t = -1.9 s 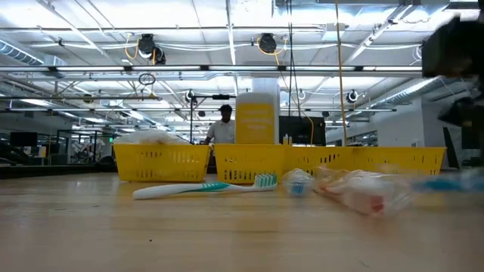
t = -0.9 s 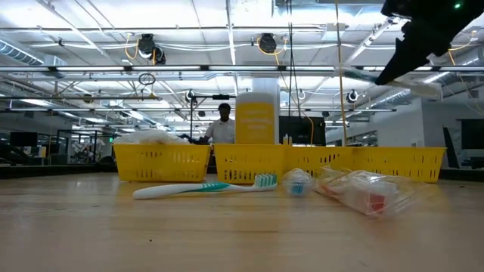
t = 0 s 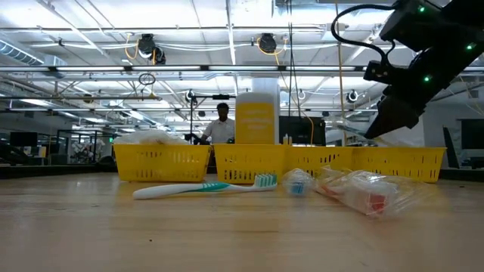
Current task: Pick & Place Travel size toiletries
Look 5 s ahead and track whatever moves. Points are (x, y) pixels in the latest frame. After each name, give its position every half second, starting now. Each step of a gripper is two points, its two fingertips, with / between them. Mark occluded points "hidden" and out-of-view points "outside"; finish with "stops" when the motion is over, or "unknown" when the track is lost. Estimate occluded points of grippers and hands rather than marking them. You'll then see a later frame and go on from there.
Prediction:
wrapped teal toothbrush: (374, 138) (365, 151) (361, 155) stops
white and green toothbrush: (206, 187) (206, 187) (206, 187) (206, 187) (206, 187) hidden hidden (291, 6) (303, 7) (307, 9) (330, 45)
robot's left gripper: outside outside (197, 42)/(190, 31) (209, 178)/(214, 180) (194, 212)/(197, 216) (200, 123)/(200, 123) outside outside outside outside outside
robot's right gripper: (366, 135)/(367, 133) (362, 128)/(366, 123) (346, 78)/(347, 85) (351, 7)/(340, 22) (352, 6)/(341, 21) (352, 7)/(341, 22) outside/(341, 12) outside outside outside outside

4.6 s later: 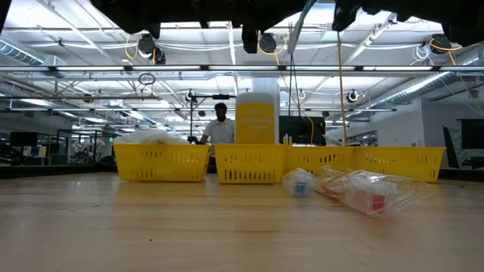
white and green toothbrush: (307, 9) (335, 54) (363, 100) (378, 130) (372, 138) (367, 146) (365, 150) stops
wrapped blue toothbrush: (299, 184) (299, 184) (299, 184) (299, 184) (299, 184) (299, 184) (298, 184) (290, 184) (270, 166) (236, 77) hidden
wrapped red toothbrush: (365, 193) (365, 193) (365, 193) (365, 193) (365, 193) (365, 193) (365, 193) (365, 193) (366, 193) (372, 197) (373, 198)
robot's left gripper: outside outside outside (237, 11)/outside (235, 29)/(248, 6) (279, 122)/(302, 107) (276, 166)/(308, 159) (269, 187)/(306, 180) (250, 205)/(273, 203) (249, 125)/(253, 122) outside
robot's right gripper: outside (302, 25)/(302, 26) (349, 92)/(349, 92) (361, 119)/(363, 117) (355, 109)/(364, 107) (342, 62)/(342, 75) (350, 10)/(340, 31) outside/(342, 21) outside/(342, 21) outside/(342, 22) outside

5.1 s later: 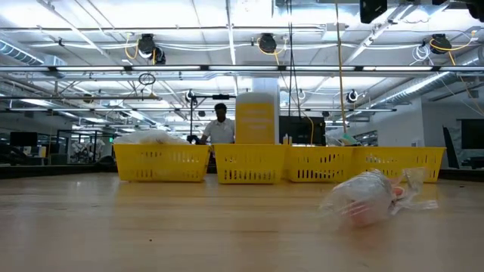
wrapped blue toothbrush: hidden hidden hidden hidden hidden hidden hidden (390, 112) (389, 126) (380, 135) (369, 144)
robot's left gripper: outside outside outside outside outside outside (225, 8)/(241, 5) (208, 71)/(224, 74) (219, 76)/(235, 76) (219, 76)/(236, 75) (251, 105)/(272, 89)
robot's right gripper: outside outside outside outside outside outside (337, 73)/(337, 73) (369, 117)/(370, 117) (363, 115)/(370, 115) (333, 63)/(341, 76) outside/(326, 19)

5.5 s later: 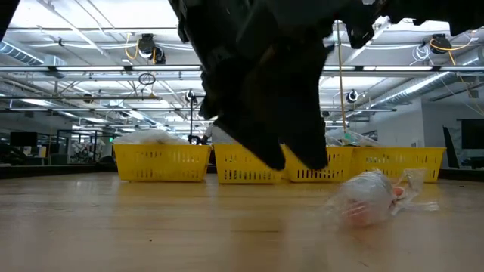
wrapped red toothbrush: (373, 198) (373, 198) (373, 198) (373, 199) (373, 200) (366, 198) (363, 192) (354, 123) (351, 106) (358, 129) (359, 134)
robot's left gripper: (287, 162)/(321, 160) (299, 136)/(351, 116) (317, 116)/(370, 91) outside outside outside outside (131, 3)/outside stops
robot's right gripper: outside/(328, 6) outside/(326, 12) outside/(332, 24) (382, 2)/(339, 44) (348, 143)/(304, 148) (388, 217)/(325, 211) (350, 216)/(345, 215) (308, 90)/(307, 91) (330, 103)/(330, 103) (342, 126)/(342, 126) (345, 129)/(345, 129)

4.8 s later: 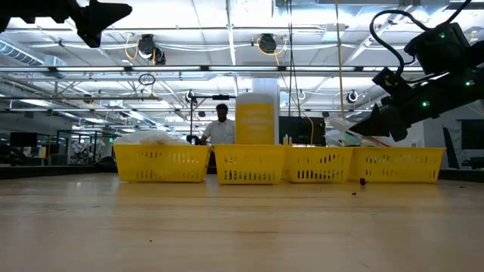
robot's left gripper: (132, 3)/outside (131, 1)/outside (131, 1)/outside (131, 0)/outside outside (130, 3)/outside (104, 38)/(91, 17) (108, 68)/(97, 53) (109, 75)/(97, 60) stops
robot's right gripper: (345, 131)/(345, 130) (344, 127)/(345, 127) (344, 128)/(347, 128) (340, 97)/(345, 106) (358, 25)/(346, 53) outside/(367, 14) outside/(371, 29) (413, 9)/(372, 41) (406, 13)/(373, 40) (390, 63)/(369, 81) (391, 65)/(369, 81)

